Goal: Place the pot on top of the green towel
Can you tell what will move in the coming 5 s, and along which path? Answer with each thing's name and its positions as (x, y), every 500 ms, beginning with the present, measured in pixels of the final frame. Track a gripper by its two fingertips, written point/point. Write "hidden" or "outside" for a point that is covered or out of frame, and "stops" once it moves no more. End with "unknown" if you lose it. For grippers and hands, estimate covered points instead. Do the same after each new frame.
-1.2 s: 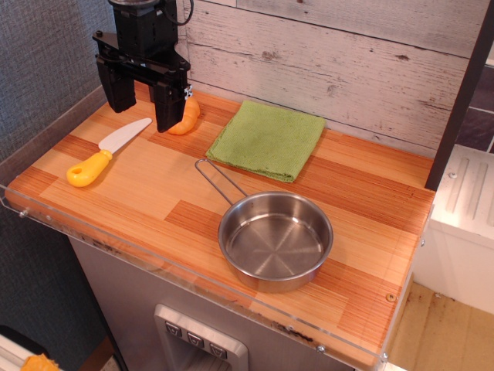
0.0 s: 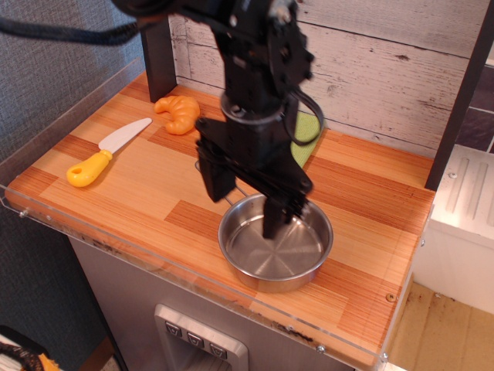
steel pot with wire handle: (273, 239) (273, 239) (279, 240) (292, 244) (249, 197) (240, 137) (260, 128) (267, 125) (261, 119) (256, 121) (257, 125)
black robot gripper: (219, 199)/(269, 237) (263, 245)/(313, 291) (299, 275)/(339, 319) (321, 282)/(340, 308) (288, 224)/(301, 237) (280, 159)/(291, 165) (293, 151)/(302, 158) (295, 150)/(305, 157) (286, 146)/(295, 152) (274, 131)/(295, 143) (266, 109)/(308, 130)

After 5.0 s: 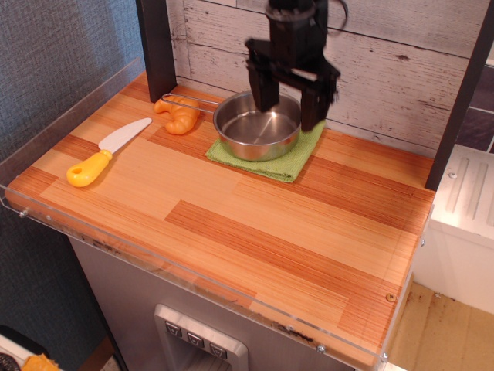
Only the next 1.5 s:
black robot gripper: (266, 109)/(308, 130) (200, 102)/(250, 117) (178, 134)/(224, 157) (173, 147)/(217, 172)

